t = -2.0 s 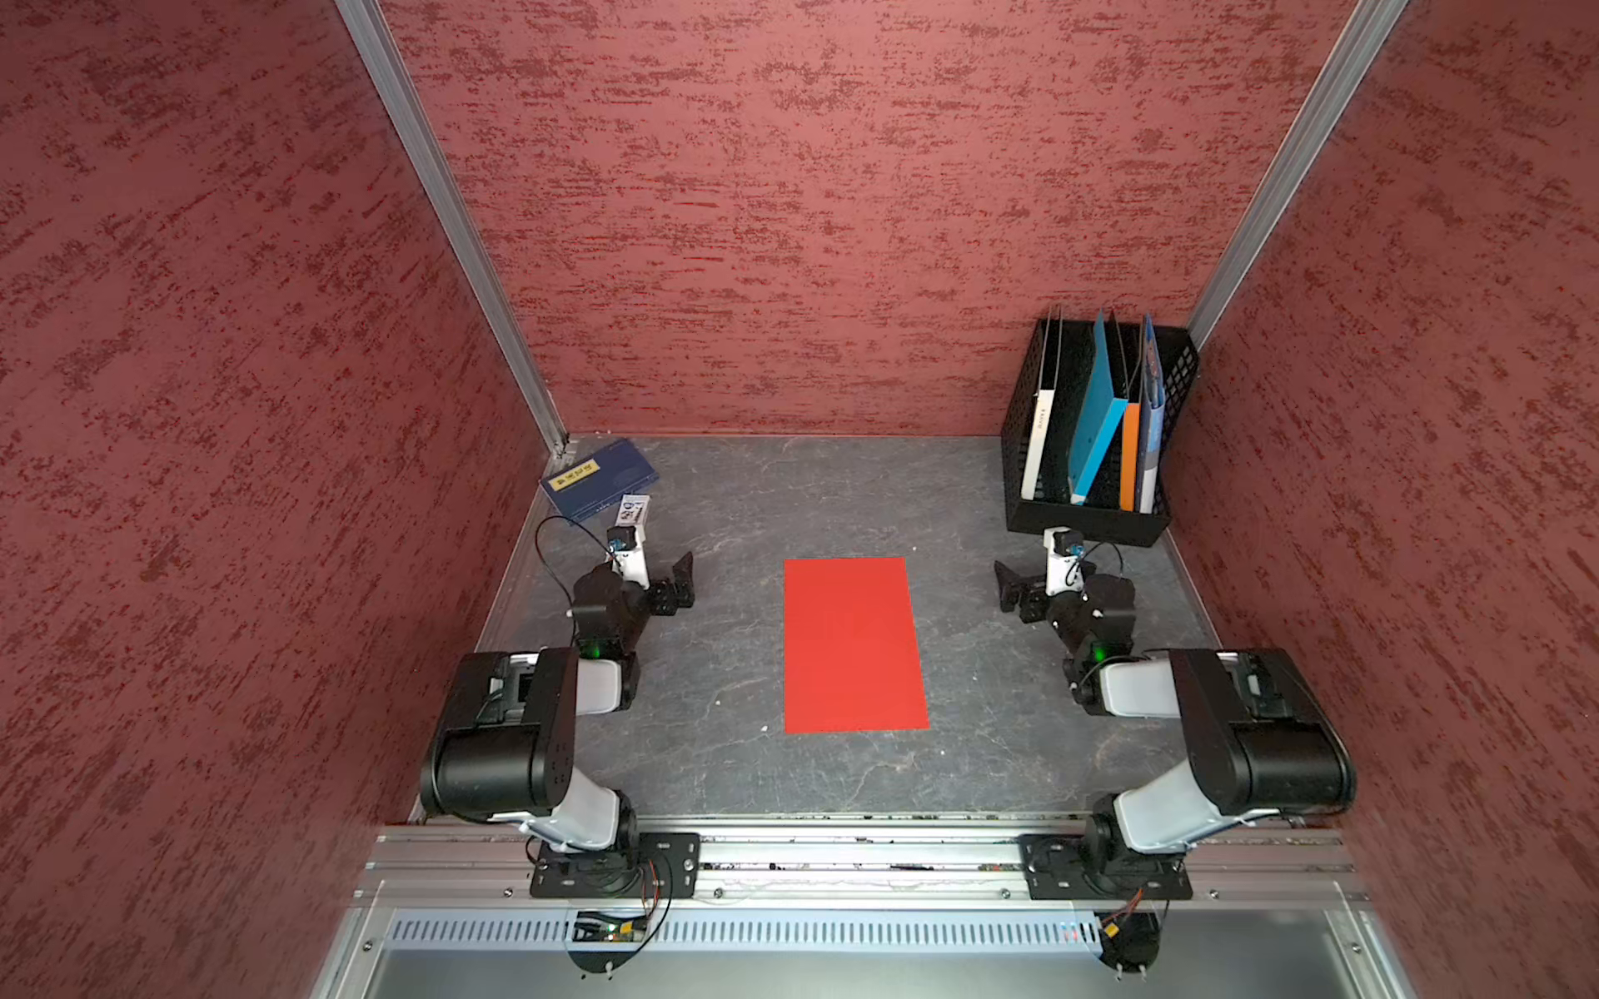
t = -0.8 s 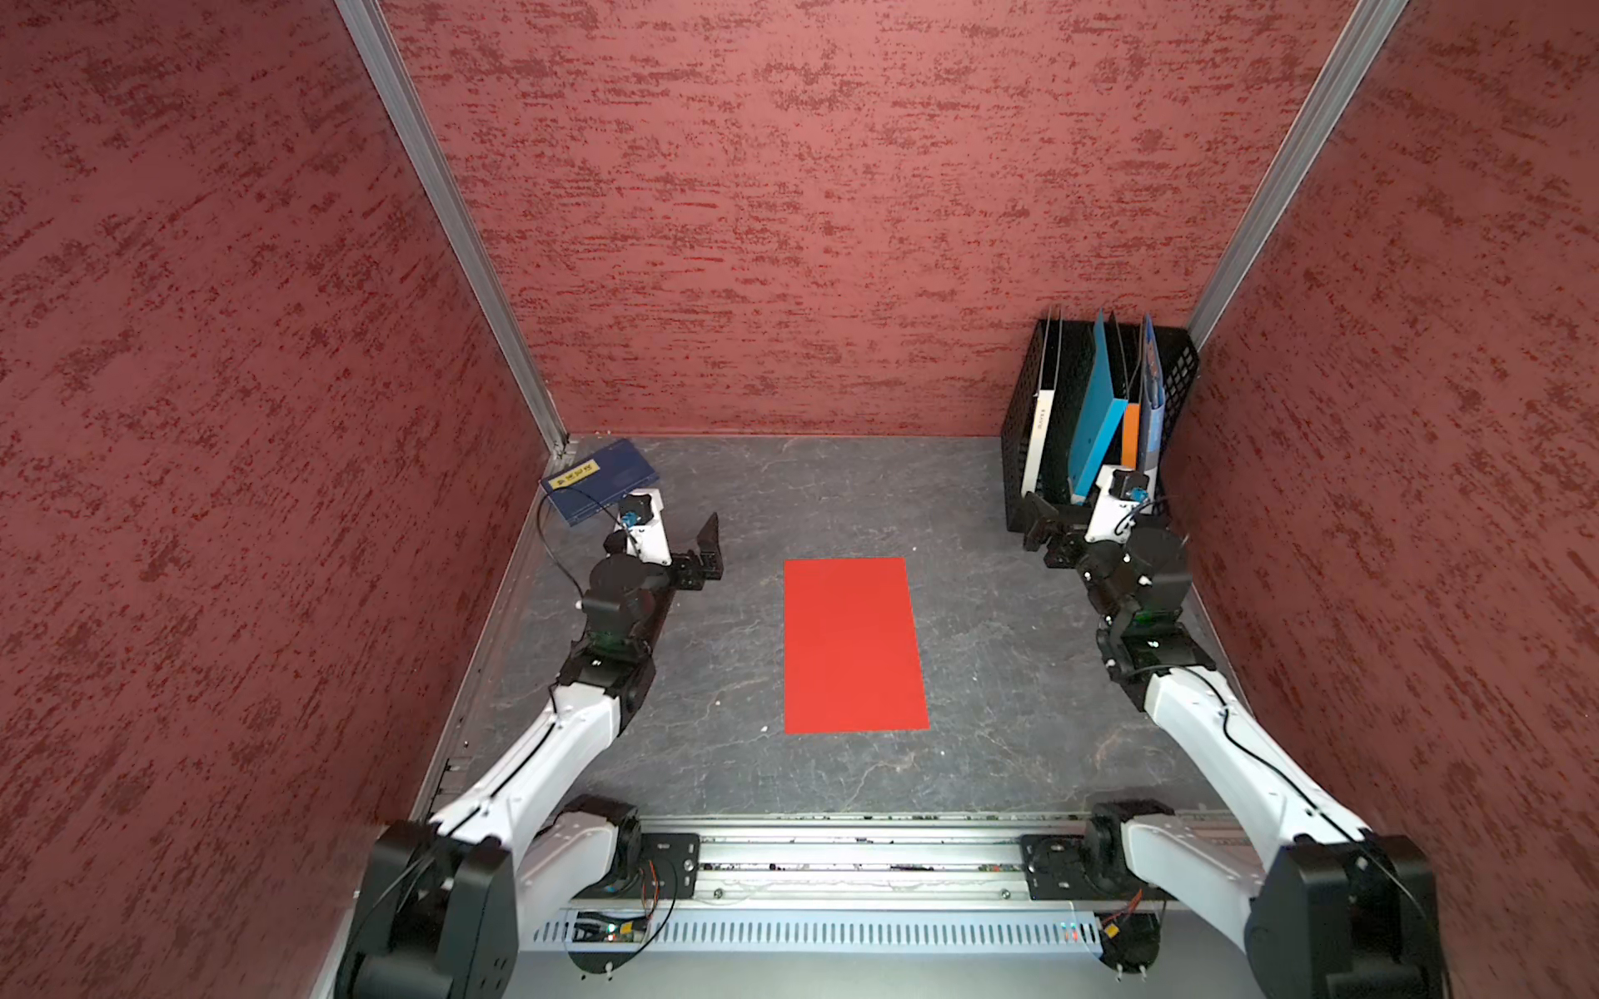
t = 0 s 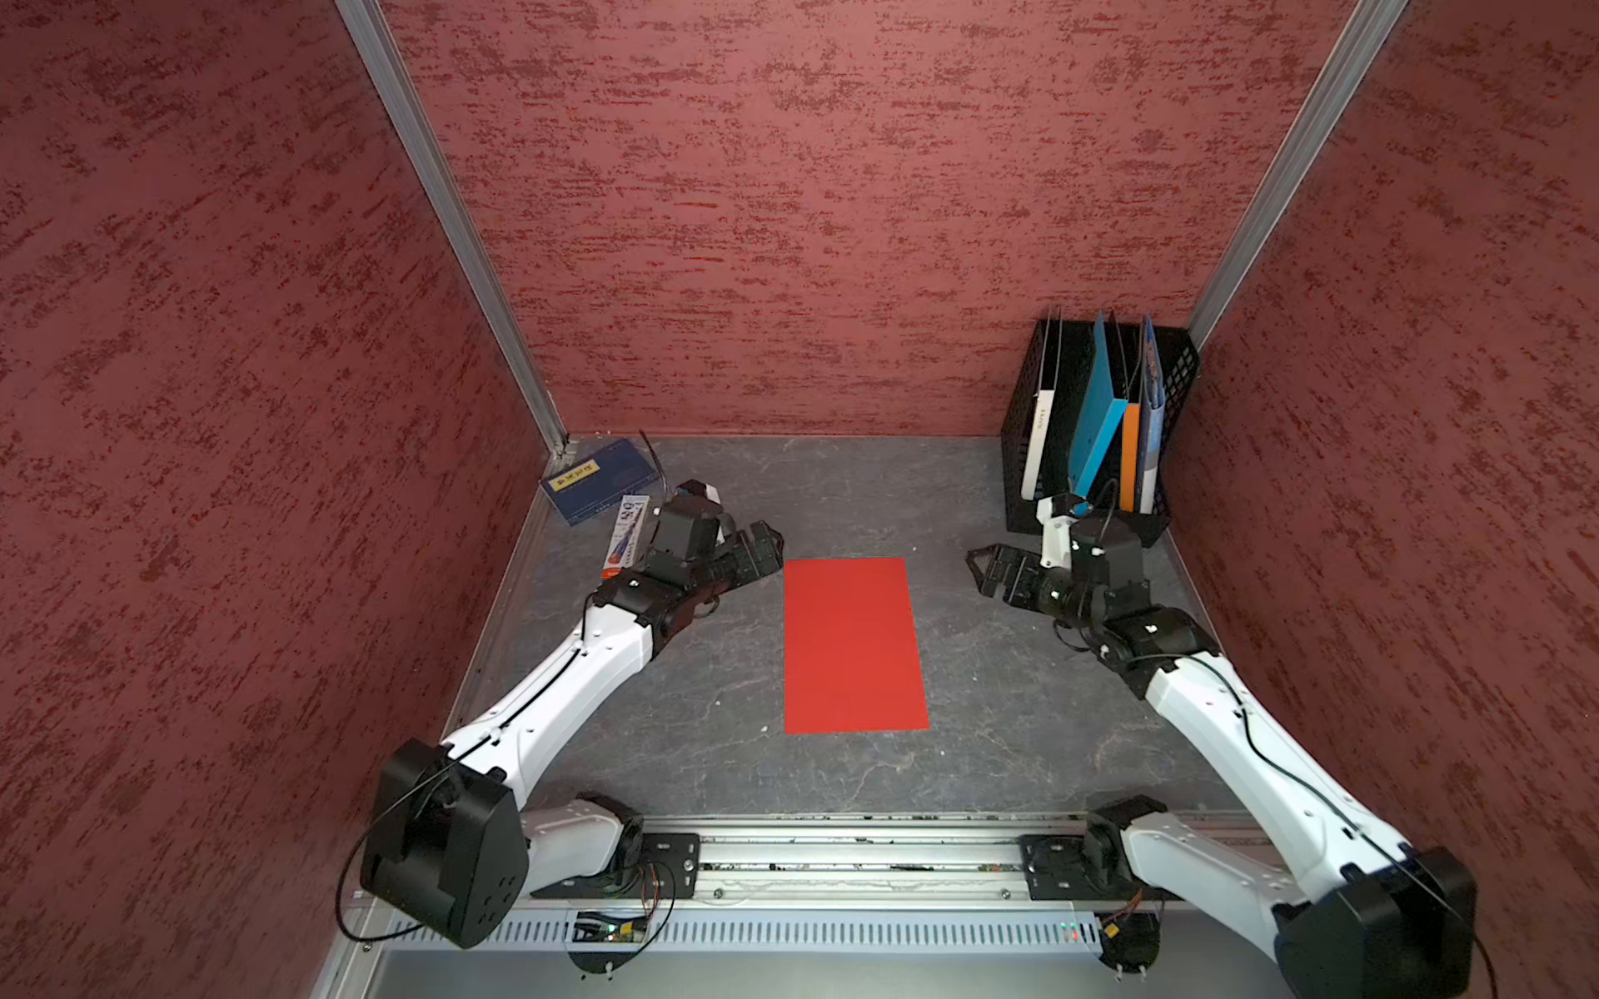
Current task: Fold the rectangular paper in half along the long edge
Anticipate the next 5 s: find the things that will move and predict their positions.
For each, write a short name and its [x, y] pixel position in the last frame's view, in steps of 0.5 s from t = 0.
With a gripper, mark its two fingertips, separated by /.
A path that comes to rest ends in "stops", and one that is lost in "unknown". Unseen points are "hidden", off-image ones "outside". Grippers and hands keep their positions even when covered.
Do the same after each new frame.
robot's left gripper: [729, 561]/[782, 539] [743, 623]/[789, 593] [767, 657]/[816, 635] [788, 641]/[790, 640] [782, 644]/[783, 644] [772, 638]/[773, 638] [781, 646]/[782, 645] [789, 662]/[790, 662] [793, 663]/[794, 663] [802, 655]/[803, 655] [806, 650]/[807, 650]
robot's right gripper: [966, 558]/[1017, 571] [928, 619]/[981, 623] [911, 645]/[960, 648] [913, 657]/[956, 658] [893, 644]/[935, 644] [883, 649]/[927, 649] [873, 640]/[915, 644] [876, 644]/[918, 647] [868, 637]/[908, 641] [863, 635]/[902, 640] [856, 629]/[893, 634]

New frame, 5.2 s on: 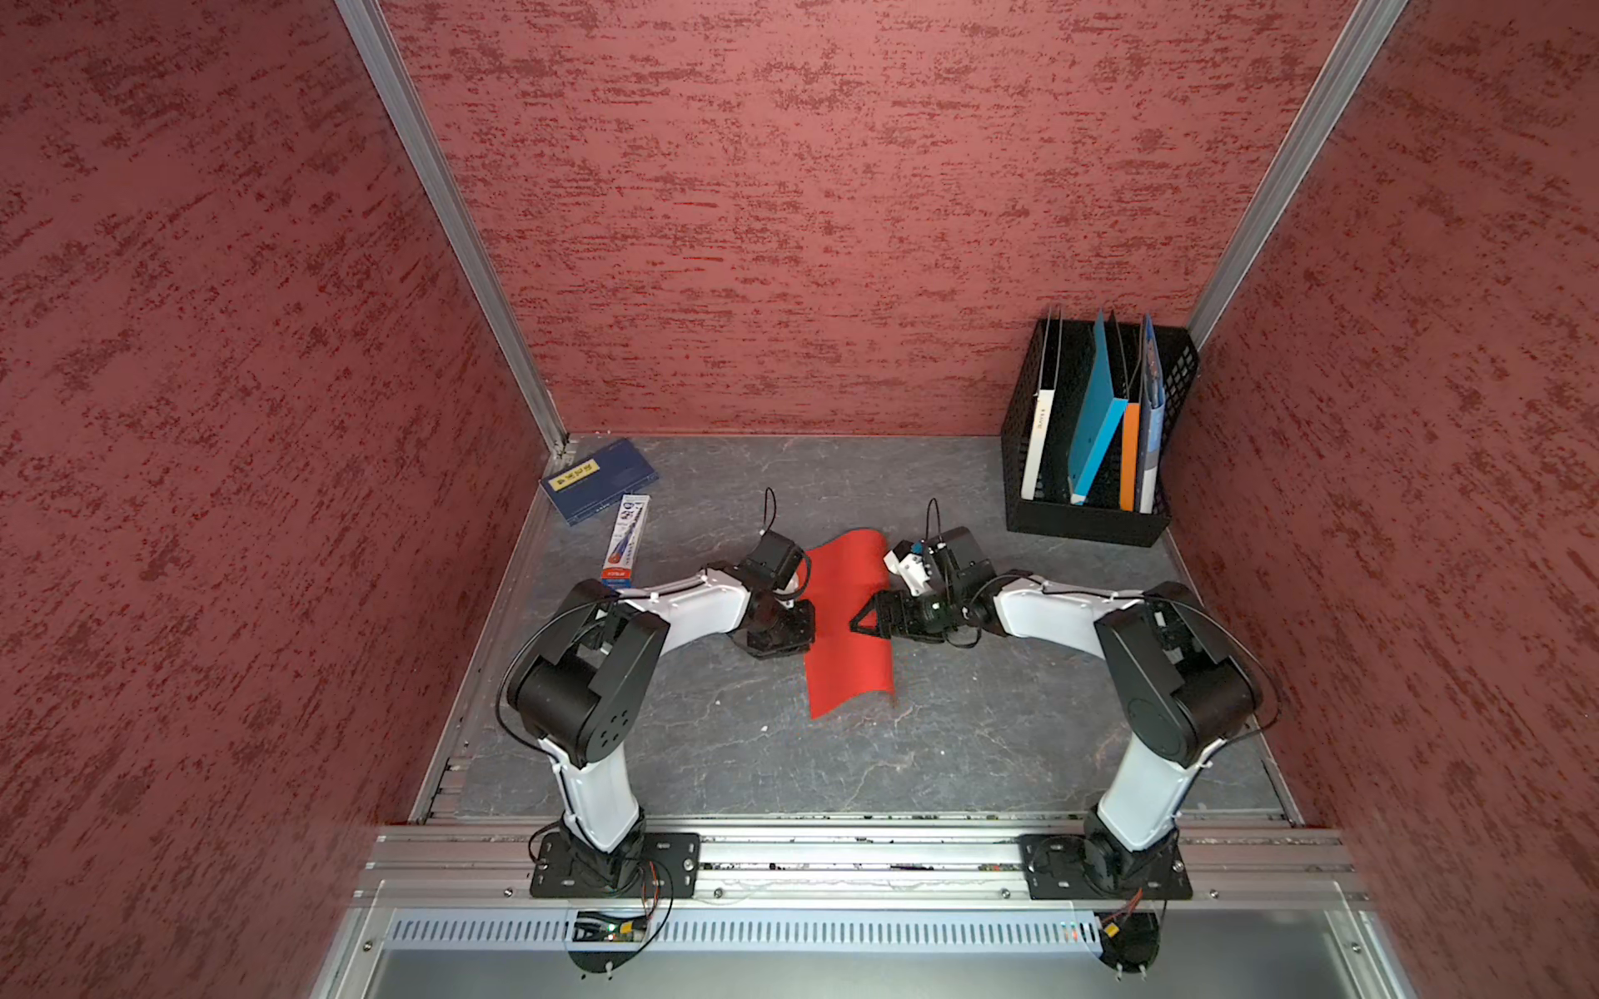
red paper sheet: [852, 619] [849, 612] [847, 606] [843, 602] [839, 599] [836, 595] [834, 592] [834, 592] [837, 594] [837, 603] [839, 611]
robot's right gripper: [852, 628]/[889, 633] [843, 625]/[880, 629] [829, 614]/[867, 617] [830, 624]/[868, 621] [818, 622]/[857, 619] [812, 616]/[852, 615] [808, 609]/[850, 608] [818, 609]/[855, 607] [827, 609]/[853, 609] [826, 622]/[845, 623] [830, 627]/[845, 631]

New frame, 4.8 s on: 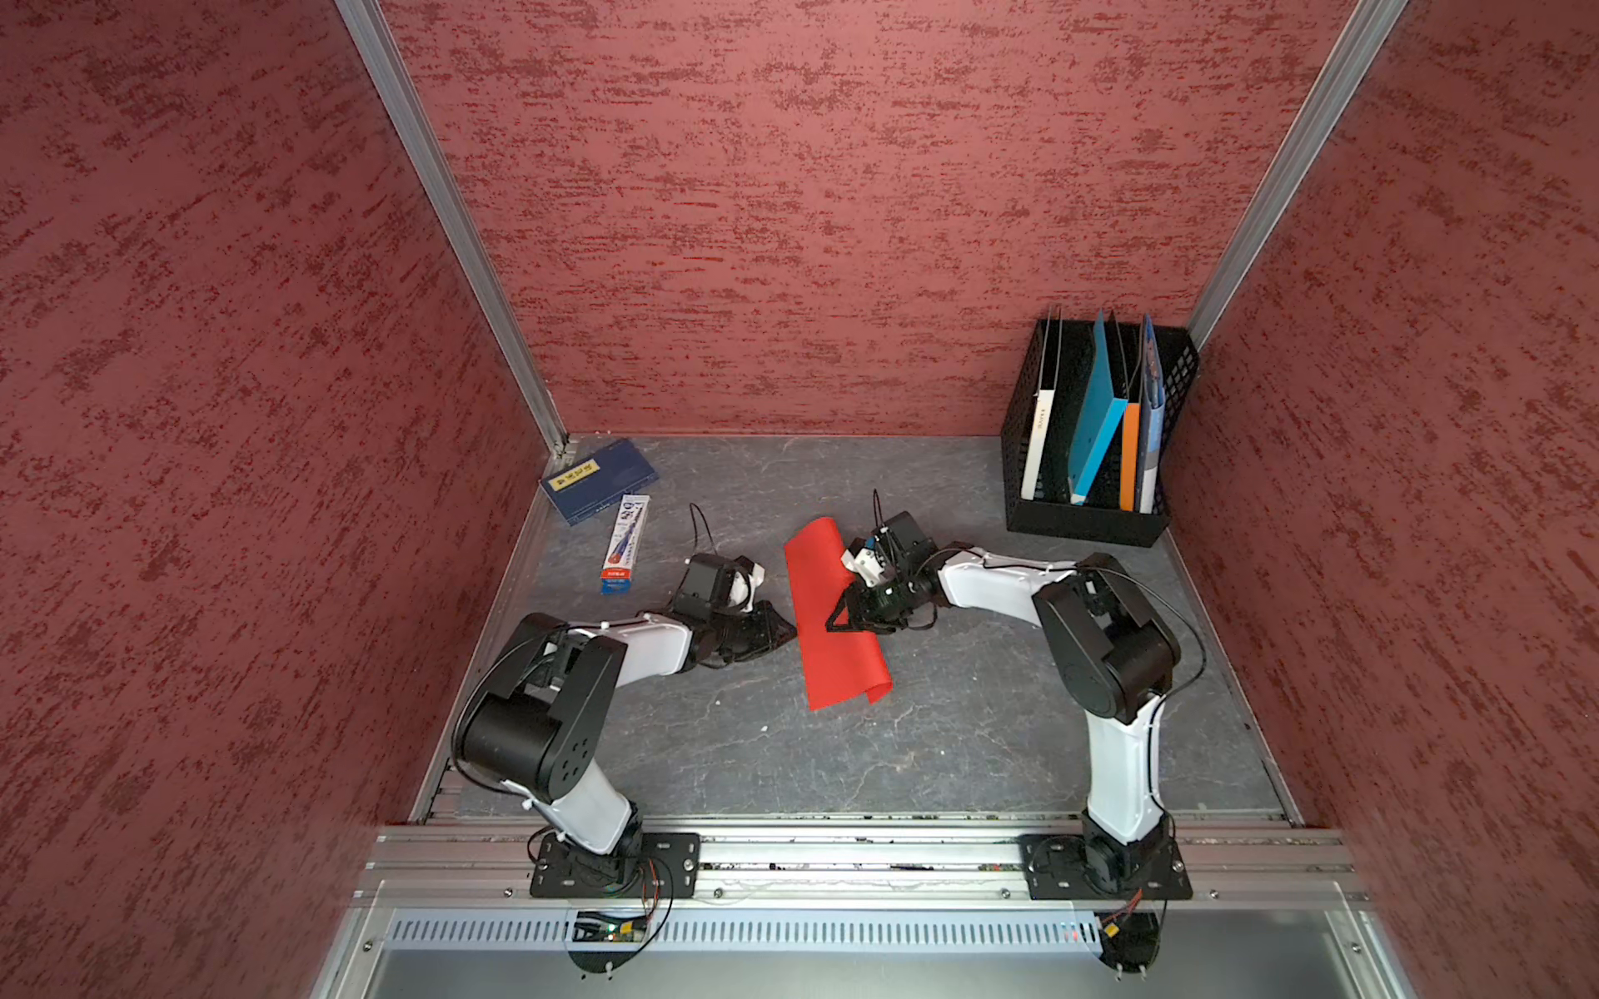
red paper sheet: [837, 609] [832, 601] [819, 583] [818, 558] [821, 499] [835, 465] [855, 448] [847, 461] stops
robot's left gripper: [788, 636]/[796, 633] [789, 606]/[797, 602] [777, 588]/[785, 585] [747, 517]/[756, 514] [745, 488]/[752, 483] [752, 479]/[753, 473] [767, 479]/[766, 474] [784, 461]/[783, 458] [790, 463]/[790, 459] stops
robot's right gripper: [830, 626]/[846, 629] [828, 629]/[840, 636] [813, 589]/[816, 598] [811, 561]/[809, 572] [821, 495]/[814, 505] [836, 463]/[826, 474] [859, 450]/[846, 460] [847, 464]/[837, 474] [848, 473]/[839, 483] stops

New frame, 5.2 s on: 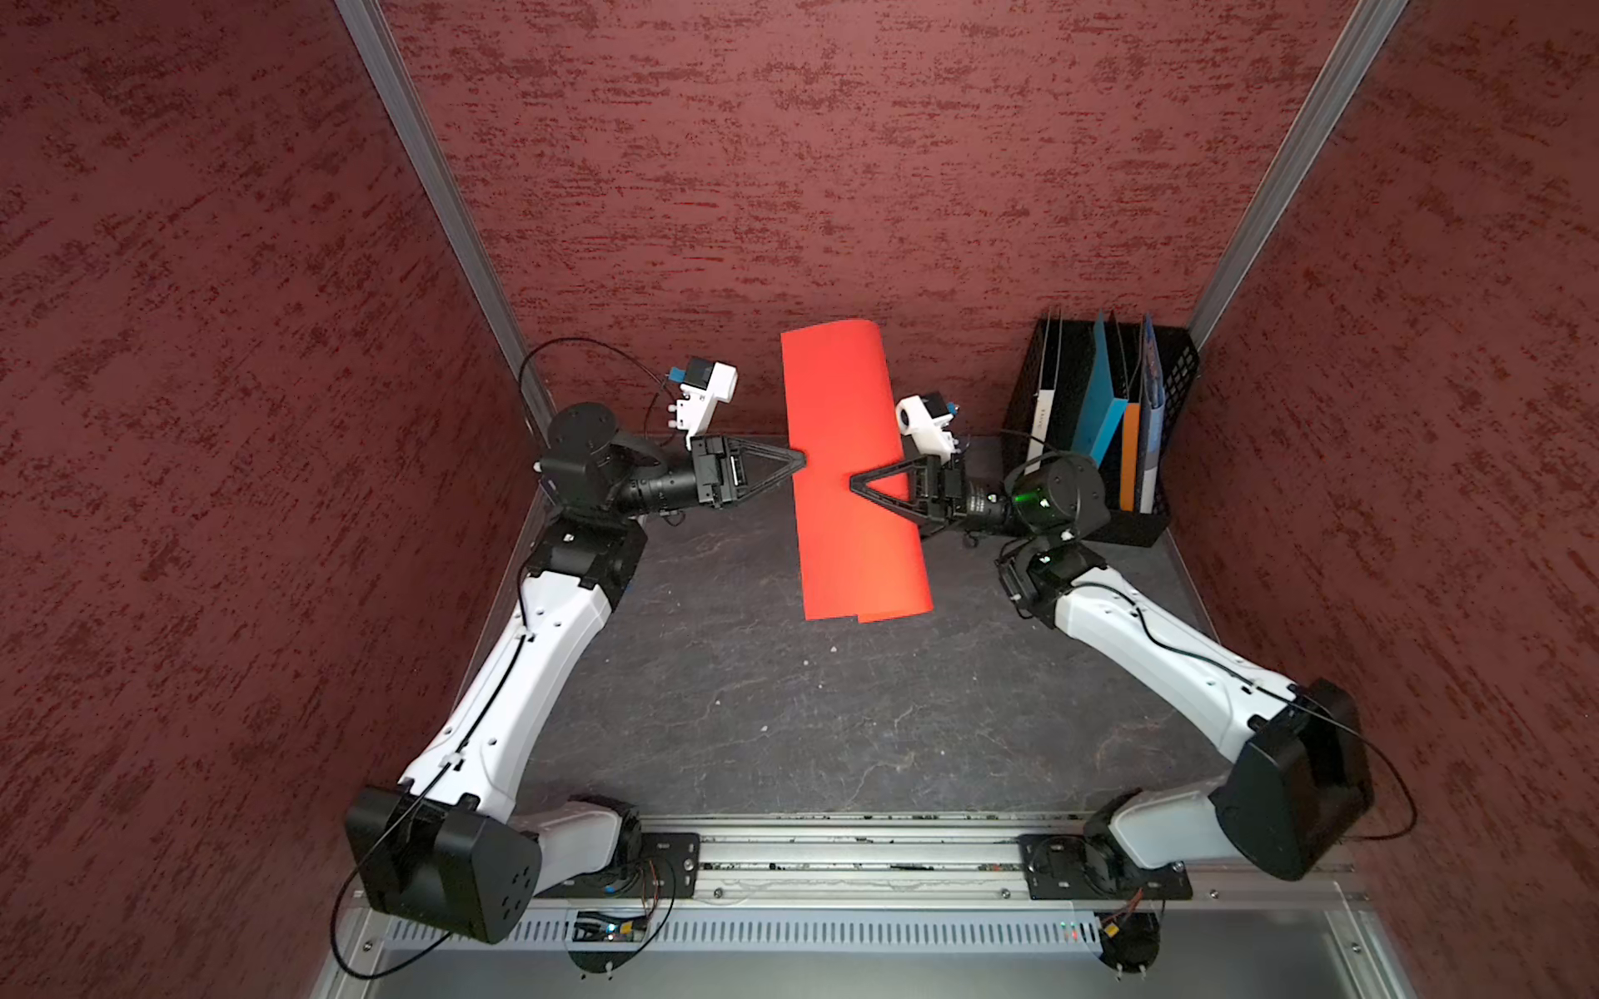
robot's right gripper: [851, 482]/[842, 492] [849, 481]/[835, 497] [831, 488]/[818, 506] [831, 480]/[815, 498] [821, 493]/[812, 506] [838, 483]/[821, 497] stops

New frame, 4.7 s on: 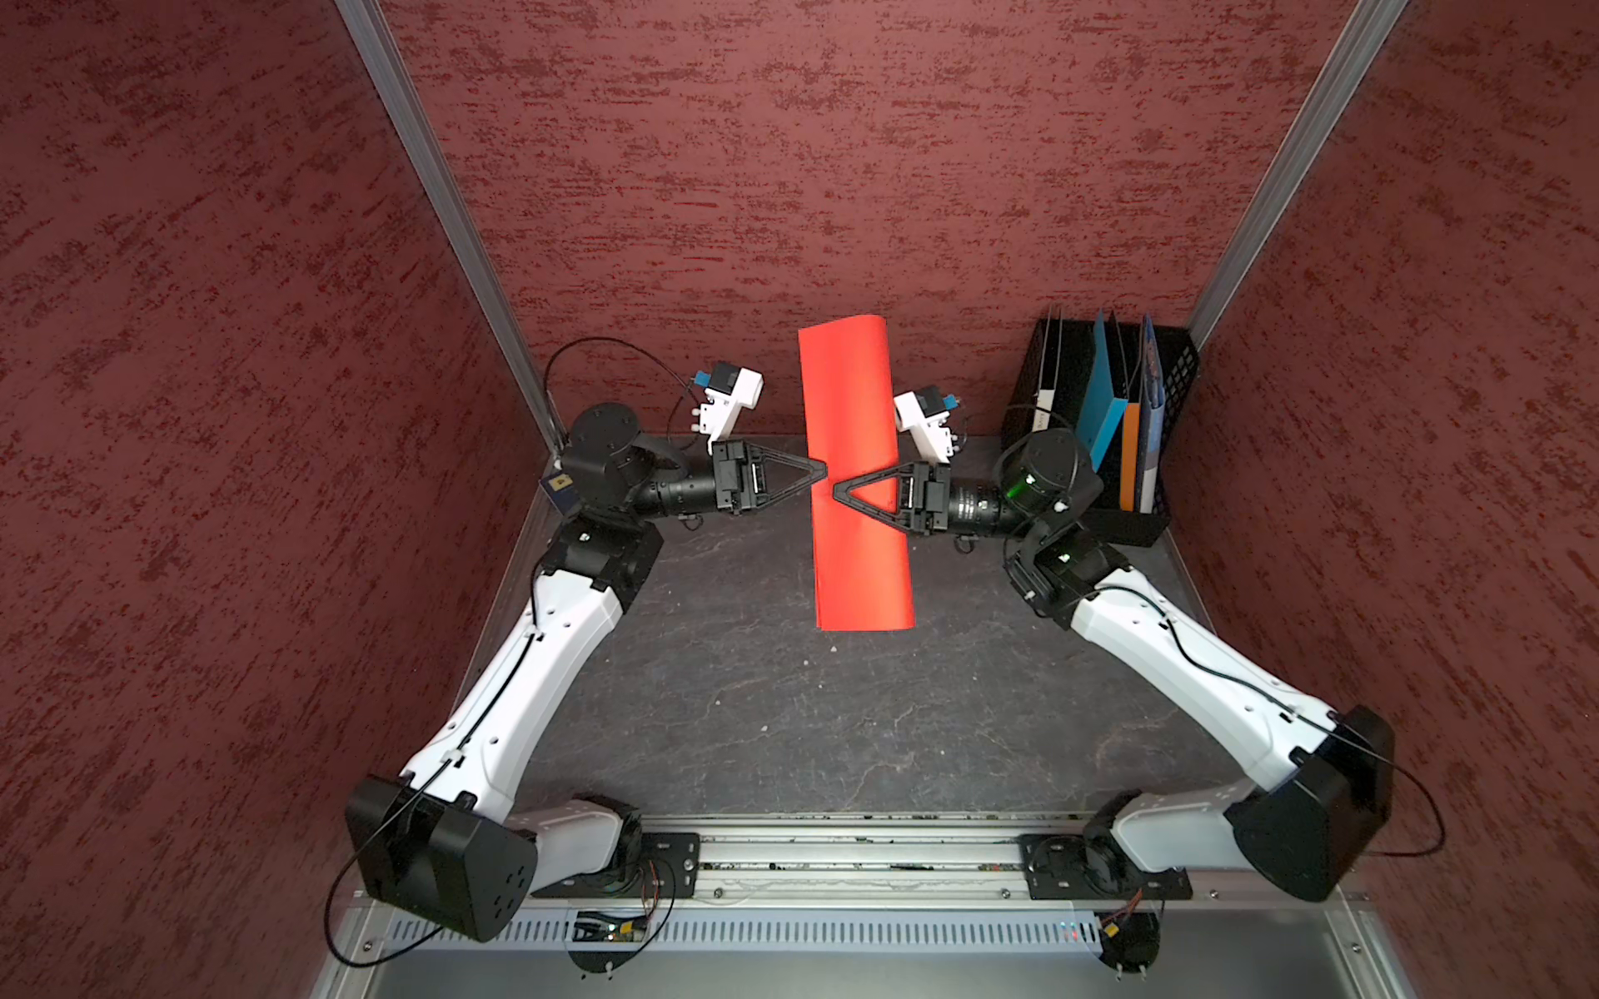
red paper sheet: [857, 475] [853, 473] [850, 472] [847, 482] [849, 482] [847, 482] [869, 509] stops
robot's right gripper: [834, 491]/[829, 496] [836, 491]/[830, 495] [843, 485]/[831, 489] [840, 490]/[826, 497] [842, 494]/[828, 500] [839, 510]/[829, 518] [849, 496]/[844, 496] [849, 512]/[855, 512] [858, 510]/[863, 508] stops

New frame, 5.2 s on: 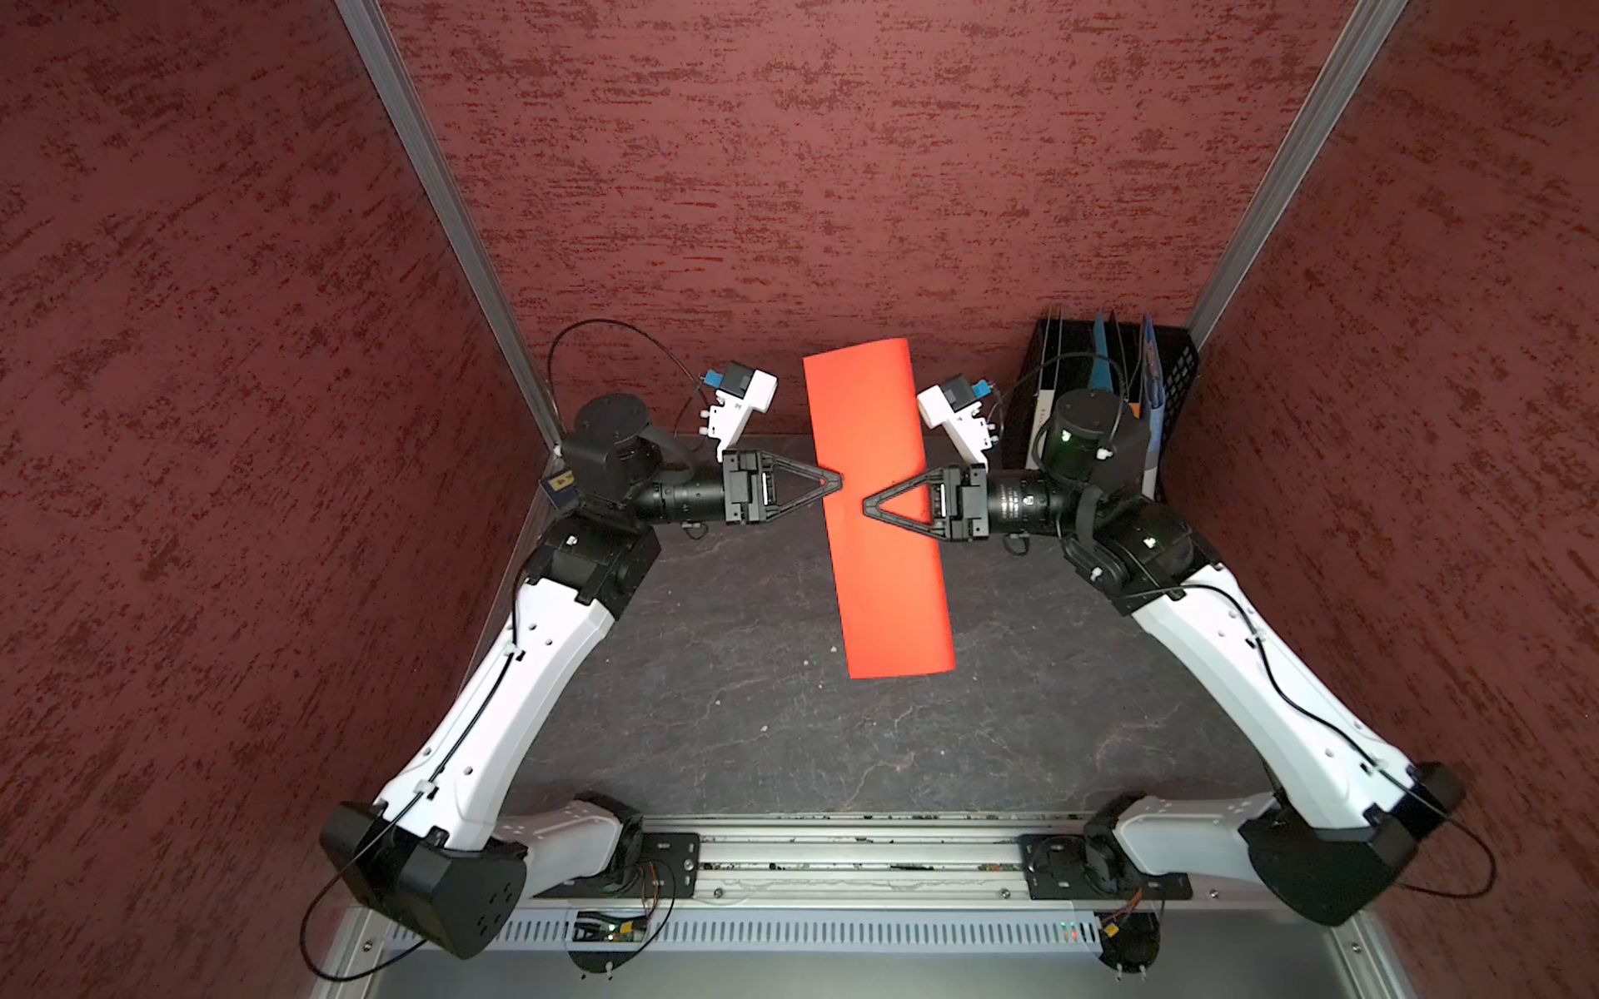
robot's right gripper: [866, 505]/[865, 506] [866, 502]/[865, 502] [866, 499]/[865, 500] [867, 500]/[867, 501] [867, 500]/[866, 500] [868, 498]/[868, 498] [877, 487]/[877, 488] [878, 481]/[877, 482] stops

